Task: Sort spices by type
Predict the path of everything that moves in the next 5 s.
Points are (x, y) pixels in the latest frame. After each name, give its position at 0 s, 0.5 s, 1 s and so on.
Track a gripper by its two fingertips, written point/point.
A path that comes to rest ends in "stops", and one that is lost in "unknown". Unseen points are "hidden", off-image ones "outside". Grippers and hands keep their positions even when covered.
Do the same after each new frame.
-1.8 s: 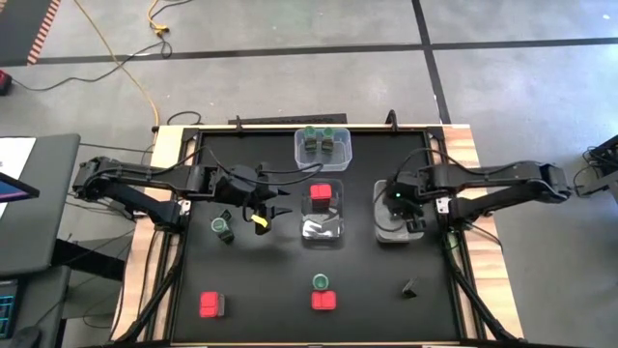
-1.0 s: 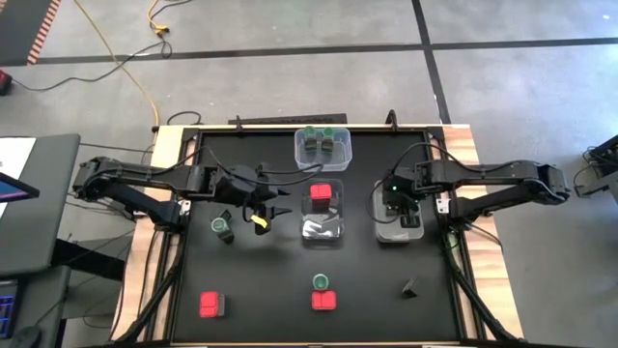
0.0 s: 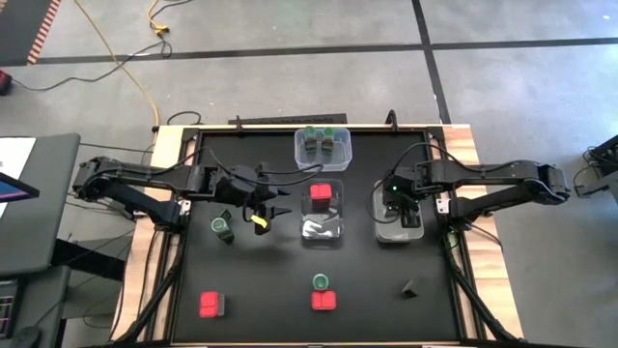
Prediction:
robot's right gripper: (395, 212)/(393, 201) (396, 212)/(395, 199) (402, 208)/(404, 195) (412, 216)/(412, 202) (419, 233)/(415, 221) (399, 245)/(394, 230) (400, 249)/(394, 229) (421, 265)/(410, 246) (429, 283)/(415, 265) (429, 296)/(414, 278) (424, 296)/(413, 282)

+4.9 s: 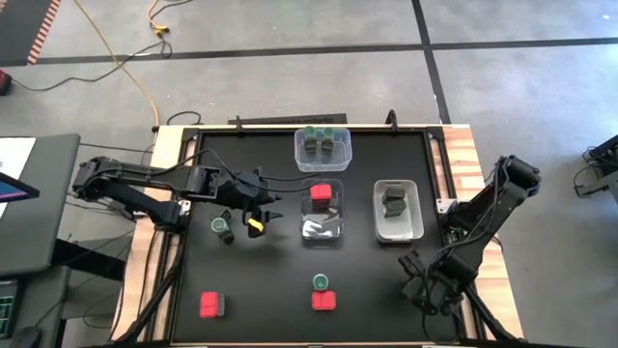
robot's right gripper: (425, 297)/(412, 281) (421, 292)/(417, 287) (421, 292)/(417, 287) (421, 291)/(417, 286) (422, 293)/(414, 281) (428, 290)/(416, 273) (429, 291)/(419, 272) (430, 292)/(417, 276) (428, 285)/(416, 270) stops

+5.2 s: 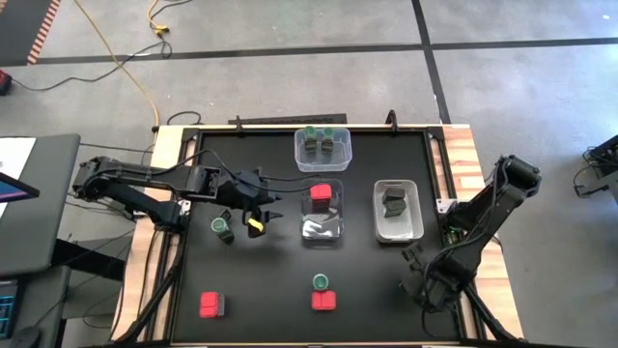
black spice container: (408, 286) (392, 281) (388, 279) (388, 278) (393, 253) (395, 217) stops
robot's right gripper: (420, 287)/(415, 278) (399, 279)/(405, 273) (396, 278)/(406, 279) (397, 277)/(408, 278) (405, 251)/(413, 248) (408, 212)/(410, 203) (407, 223)/(405, 214) (402, 227)/(400, 219) (401, 224)/(400, 215) stops

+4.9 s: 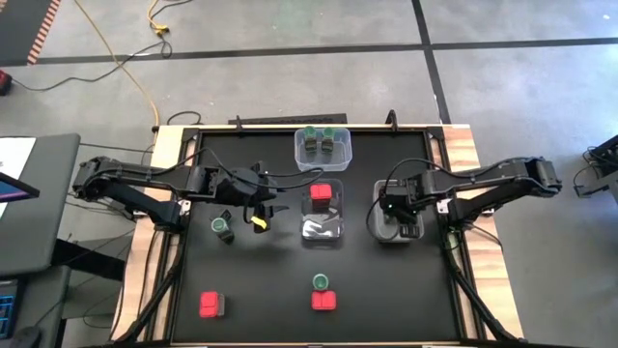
robot's left gripper: (288, 191)/(289, 207) (288, 191)/(289, 207) (288, 191)/(289, 207) (288, 191)/(289, 207) (288, 191)/(289, 207) (288, 191)/(289, 206) (285, 186)/(289, 200) (278, 170)/(287, 183) (263, 184)/(269, 197) (224, 195)/(233, 206) (219, 207)/(222, 222)
robot's right gripper: (400, 220)/(400, 212) (400, 224)/(400, 212) (401, 225)/(400, 213) (405, 224)/(403, 209) (404, 209)/(406, 193) (394, 193)/(401, 182) (365, 215)/(375, 204) (364, 237)/(374, 225) (364, 249)/(375, 237) stops

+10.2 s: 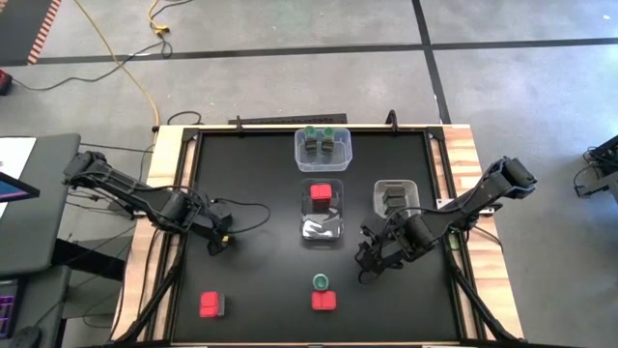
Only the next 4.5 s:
green-lidded spice jar: (223, 230) (223, 230) (231, 223) (274, 181) (313, 147) (322, 151) stops
robot's left gripper: (221, 221)/(226, 235) (219, 222)/(224, 234) (229, 212)/(234, 224) (267, 174)/(272, 187) (313, 138)/(314, 151) (317, 142)/(316, 154) (314, 144)/(314, 156) stops
robot's right gripper: (360, 246)/(370, 234) (365, 241)/(375, 227) (389, 229)/(400, 216) (391, 240)/(401, 230) (394, 222)/(404, 214) (396, 207)/(404, 201) (396, 199)/(406, 194) stops

